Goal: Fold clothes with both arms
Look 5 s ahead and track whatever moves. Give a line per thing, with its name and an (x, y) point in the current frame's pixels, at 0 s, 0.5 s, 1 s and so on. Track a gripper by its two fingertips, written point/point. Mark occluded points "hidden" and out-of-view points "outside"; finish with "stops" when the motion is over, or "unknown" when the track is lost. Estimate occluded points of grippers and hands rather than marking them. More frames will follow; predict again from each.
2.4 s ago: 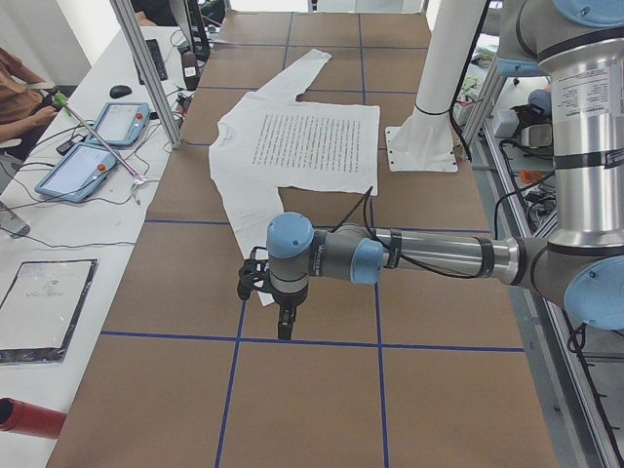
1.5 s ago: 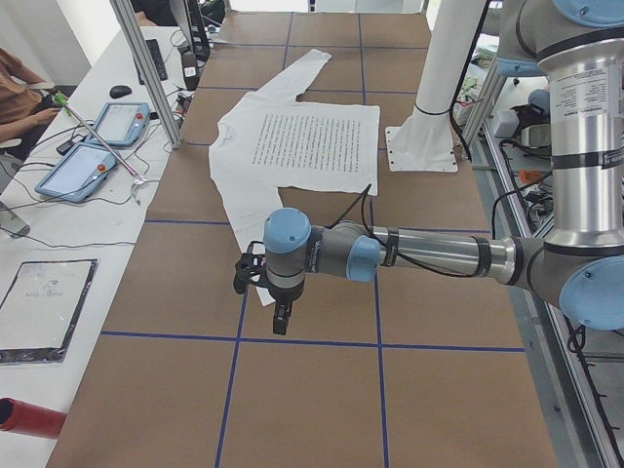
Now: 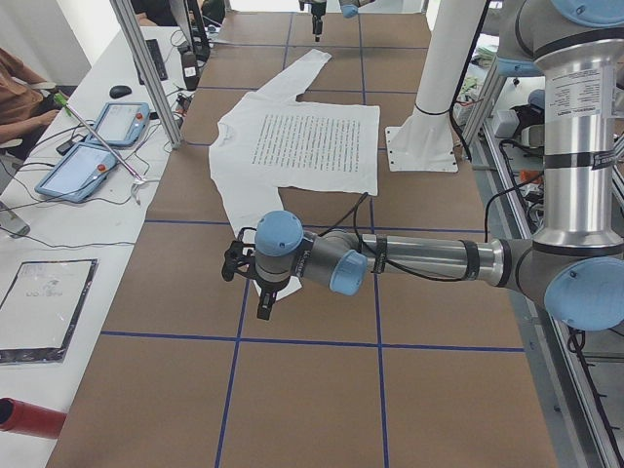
robot's right gripper: (318, 42)/(316, 35) (319, 54)/(317, 45) (323, 54)/(321, 46) (323, 55)/(321, 47) (322, 55)/(321, 49) (322, 56)/(321, 50) (322, 56)/(322, 53) (320, 52)/(320, 52) (313, 48)/(313, 47) (293, 41)/(293, 41) (274, 37)/(274, 37)

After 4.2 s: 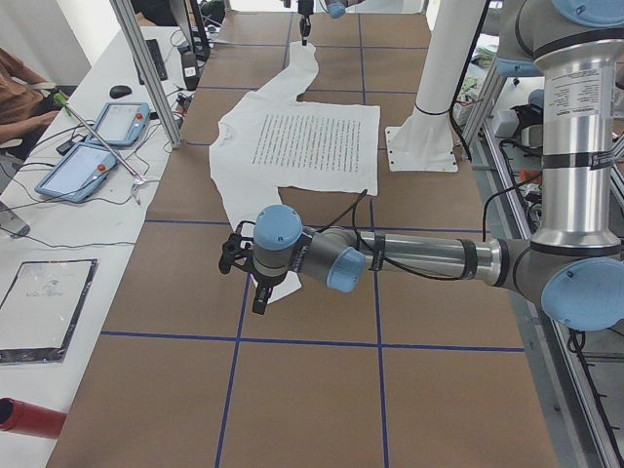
robot's left gripper: (261, 306)/(271, 274) (260, 306)/(271, 273) (258, 305)/(269, 273) (258, 306)/(269, 274) (258, 309)/(269, 276) (252, 312)/(262, 280) (250, 314)/(260, 282) stops
robot's right gripper: (306, 46)/(306, 46) (282, 37)/(282, 37) (275, 46)/(275, 46) (272, 73)/(272, 73) (271, 90)/(271, 89) (281, 104)/(281, 104) (293, 111)/(293, 111) (299, 115)/(298, 114) (297, 127)/(297, 127) (287, 146)/(287, 145) (288, 153)/(288, 152)

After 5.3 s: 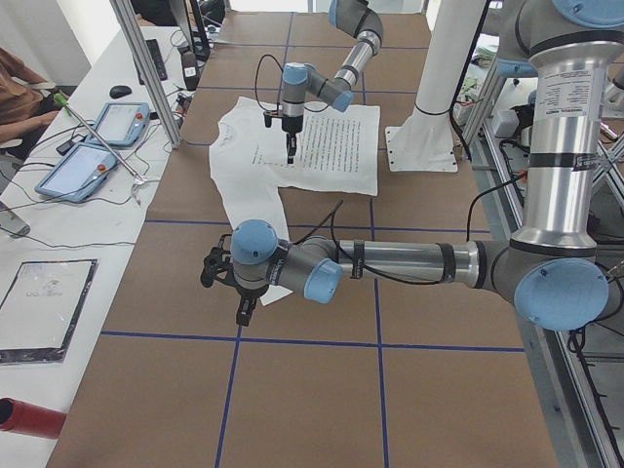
robot's left gripper: (246, 317)/(257, 284) (246, 316)/(256, 284) (245, 316)/(256, 284) (242, 313)/(253, 281) (241, 309)/(252, 277) (239, 306)/(251, 274) (239, 304)/(250, 273) (238, 304)/(250, 272) (237, 303)/(250, 271) (237, 301)/(249, 270) (235, 299)/(247, 267)
robot's right gripper: (291, 163)/(291, 162) (296, 174)/(295, 170) (293, 172)/(290, 162) (270, 147)/(270, 137) (259, 124)/(259, 113) (249, 108)/(250, 95) (246, 102)/(247, 90) (247, 105)/(248, 98) (247, 102)/(248, 102) (248, 97)/(248, 96) (246, 95)/(246, 91)

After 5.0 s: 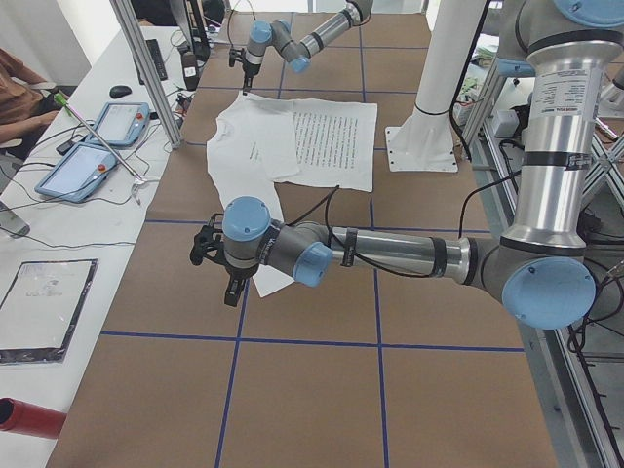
robot's left gripper: (234, 298)/(246, 267) (233, 290)/(243, 259) (254, 281)/(257, 252) (271, 288)/(270, 262) (276, 298)/(273, 275) (274, 298)/(273, 278) (273, 297)/(272, 281) (272, 288)/(271, 286) (272, 264)/(272, 263) (264, 198)/(264, 198) (260, 133)/(260, 132)
robot's right gripper: (246, 95)/(246, 91) (245, 85)/(245, 74) (259, 67)/(259, 58) (275, 54)/(276, 45) (280, 56)/(280, 45) (281, 57)/(280, 47) (281, 59)/(281, 49) (281, 59)/(280, 49) (282, 59)/(281, 49) (285, 59)/(285, 49) (300, 55)/(299, 45)

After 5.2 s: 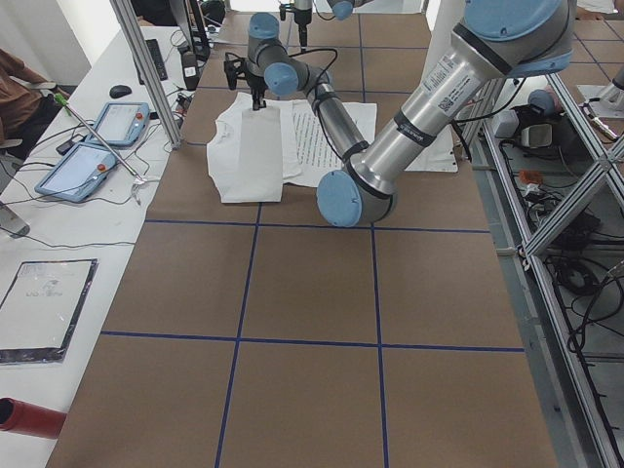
robot's left gripper: (257, 110)/(256, 109) (263, 65)/(263, 64) (282, 67)/(281, 66) (284, 84)/(283, 83) (297, 97)/(296, 96) (318, 104)/(315, 94) (320, 113)/(314, 94) (322, 131)/(318, 110) (326, 146)/(325, 125) (330, 158)/(330, 137) (330, 157)/(330, 135)
robot's right gripper: (304, 54)/(303, 44) (308, 53)/(306, 43) (308, 54)/(306, 44) (307, 54)/(305, 44) (307, 54)/(305, 44) (307, 55)/(305, 44) (307, 59)/(305, 50) (318, 78)/(316, 69) (330, 89)/(328, 80) (346, 100)/(345, 90) (363, 107)/(362, 96)

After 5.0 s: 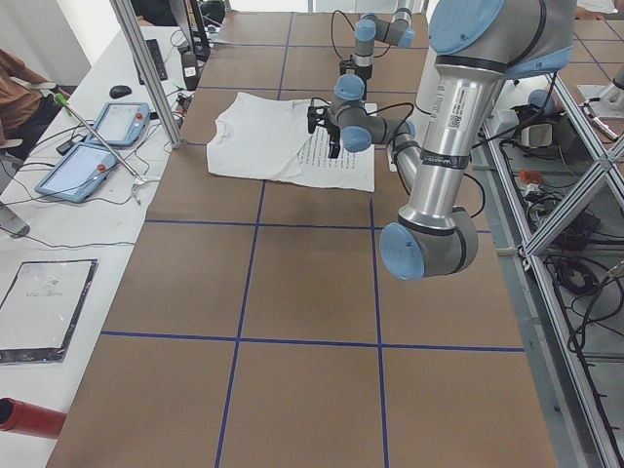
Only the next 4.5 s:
robot's left gripper: (330, 157)/(330, 135) (331, 157)/(330, 135) (330, 157)/(330, 135) (330, 157)/(330, 135) (330, 157)/(330, 135) (330, 157)/(330, 135) (331, 158)/(331, 137) (357, 164)/(353, 144) (373, 178)/(367, 161) (367, 189)/(362, 173)
robot's right gripper: (363, 107)/(362, 96) (368, 108)/(368, 97) (370, 110)/(370, 100) (372, 110)/(371, 101) (373, 110)/(373, 102) (374, 107)/(373, 106) (374, 105)/(374, 105) (371, 103)/(371, 102) stops

